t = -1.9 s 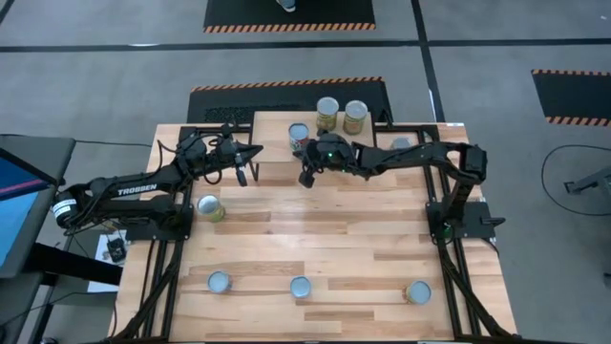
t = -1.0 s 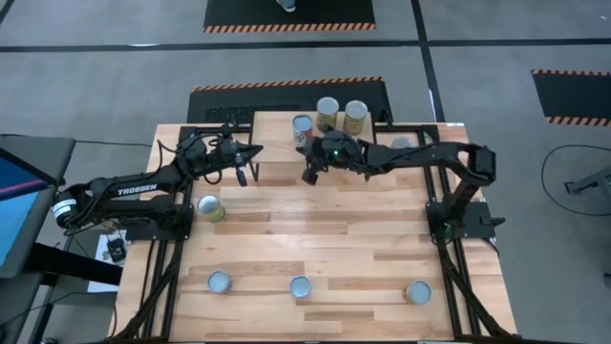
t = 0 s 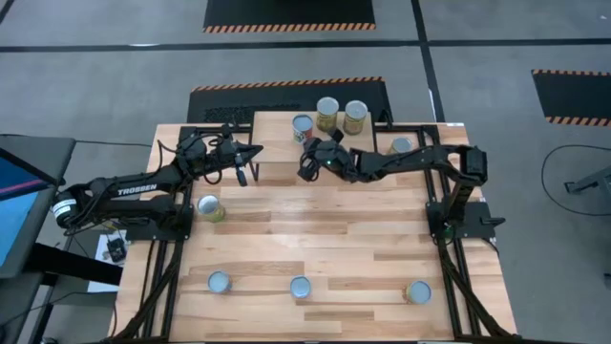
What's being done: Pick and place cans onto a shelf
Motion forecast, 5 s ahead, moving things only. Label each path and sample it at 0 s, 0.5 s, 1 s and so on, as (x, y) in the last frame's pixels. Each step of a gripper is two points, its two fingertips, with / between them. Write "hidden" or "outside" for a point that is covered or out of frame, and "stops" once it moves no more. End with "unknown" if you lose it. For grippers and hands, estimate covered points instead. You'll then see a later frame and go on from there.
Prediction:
robot's left gripper: (263, 147)/(263, 147) (263, 147)/(263, 147) (263, 147)/(263, 147) (263, 147)/(263, 147) (263, 147)/(263, 147) (263, 147)/(263, 147) (264, 149)/(264, 149) (267, 161)/(267, 161) (275, 200)/(275, 200) (273, 225)/(273, 225) (286, 248)/(285, 251)
robot's right gripper: (304, 145)/(304, 145) (304, 138)/(304, 138) (304, 133)/(304, 133) (310, 132)/(311, 131) (308, 127)/(308, 127) (301, 137)/(302, 137) (292, 173)/(292, 173) (307, 205)/(307, 204) (314, 212)/(314, 211) (322, 209)/(322, 208) (321, 208)/(321, 207)

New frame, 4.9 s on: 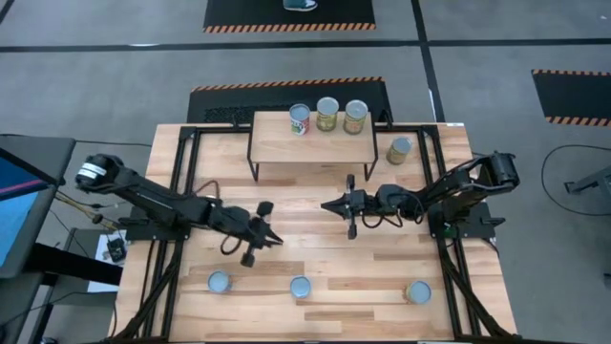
robot's left gripper: (283, 243)/(283, 244) (293, 270)/(287, 279) (289, 287)/(282, 295) (288, 291)/(281, 300) (289, 292)/(282, 303) (287, 298)/(279, 309) (293, 282)/(287, 293) (292, 279)/(285, 291) (295, 286)/(289, 295) (296, 290)/(291, 296) (297, 293)/(295, 295)

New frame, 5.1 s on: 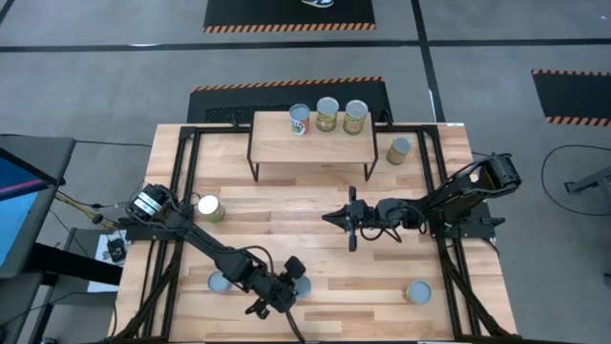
small orange labelled can: (301, 287) (295, 260) (280, 201) (277, 144) (274, 121) stops
robot's left gripper: (296, 294)/(295, 295) (292, 275)/(292, 275) (279, 213)/(279, 213) (280, 143)/(280, 144) (277, 123)/(278, 123) stops
robot's right gripper: (322, 218)/(322, 217) (322, 219)/(322, 218) (322, 220)/(322, 218) (320, 208)/(320, 207) (315, 195)/(315, 194) stops

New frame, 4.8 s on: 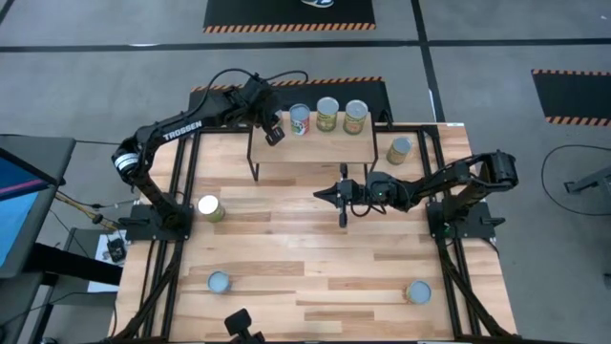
robot's left gripper: (278, 119)/(278, 120) (277, 117)/(280, 123) (278, 109)/(281, 115) (281, 125)/(281, 125) (276, 176)/(276, 176) (268, 195)/(268, 195) (268, 198)/(268, 198) stops
robot's right gripper: (314, 195)/(314, 194) (314, 195)/(314, 194) (314, 195)/(314, 194) (314, 195)/(314, 193) (313, 195)/(314, 194) (342, 226)/(342, 225) (388, 191)/(389, 191) (413, 155)/(417, 156) (414, 145)/(420, 147) (411, 165)/(416, 162) (396, 170)/(403, 159)

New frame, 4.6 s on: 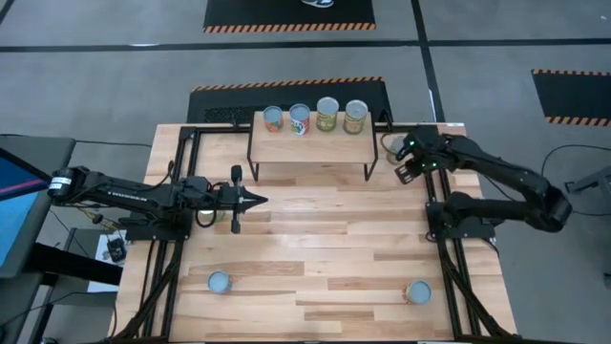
green and gold labelled can: (399, 150) (399, 150) (399, 150) (399, 150) (399, 149) (400, 147) (399, 159) (385, 172) (359, 172) (353, 140) (353, 138)
robot's right gripper: (407, 169)/(414, 164) (397, 169)/(403, 157) (396, 157)/(403, 146) (397, 158)/(403, 148) (400, 153)/(402, 149) (401, 148)/(401, 148) (408, 157)/(408, 157) (396, 181)/(396, 181) (366, 172)/(366, 172) (356, 148)/(356, 148) (356, 149)/(356, 145)

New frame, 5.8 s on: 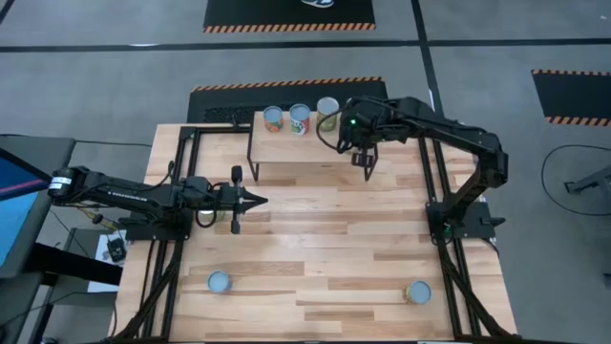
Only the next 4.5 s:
robot's right gripper: (353, 138)/(354, 132) (352, 140)/(352, 139) (343, 156)/(343, 155) (345, 148)/(345, 148) (352, 148)/(352, 147) (376, 142)/(376, 142) (375, 127)/(375, 127) (371, 127)/(372, 127) (368, 127)/(368, 127) (360, 161)/(360, 160)

